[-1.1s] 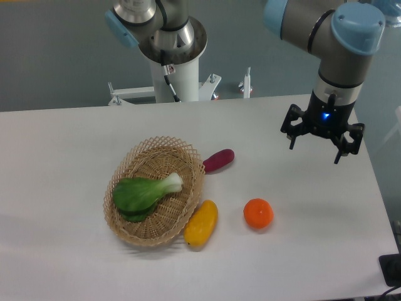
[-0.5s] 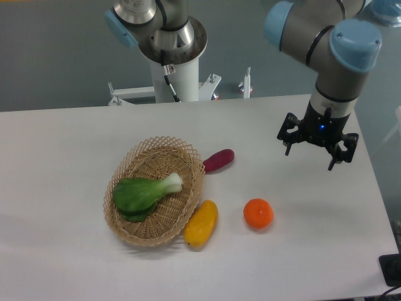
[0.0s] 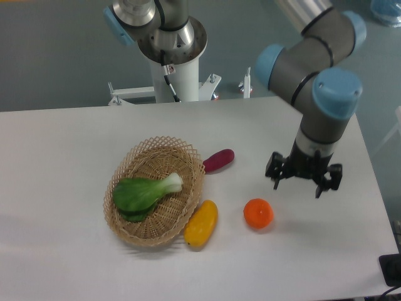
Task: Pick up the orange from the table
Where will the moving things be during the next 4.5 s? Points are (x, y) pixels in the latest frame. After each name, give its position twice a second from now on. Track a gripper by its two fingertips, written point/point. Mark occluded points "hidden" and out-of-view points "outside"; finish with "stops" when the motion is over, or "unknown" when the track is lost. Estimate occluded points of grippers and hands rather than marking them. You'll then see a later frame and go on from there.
orange: (258, 214) (258, 214) (258, 214) (258, 214) (259, 215) (262, 215) (269, 216) (291, 210) (301, 195) (305, 178)
gripper: (315, 193)/(276, 185) (289, 210)/(254, 202) (276, 211)/(242, 202) (278, 213)/(245, 205) (278, 215)/(245, 208) (274, 216)/(247, 209) (277, 217)/(251, 211) (305, 212)/(278, 207) (316, 192)/(288, 182) (318, 179)/(291, 170)

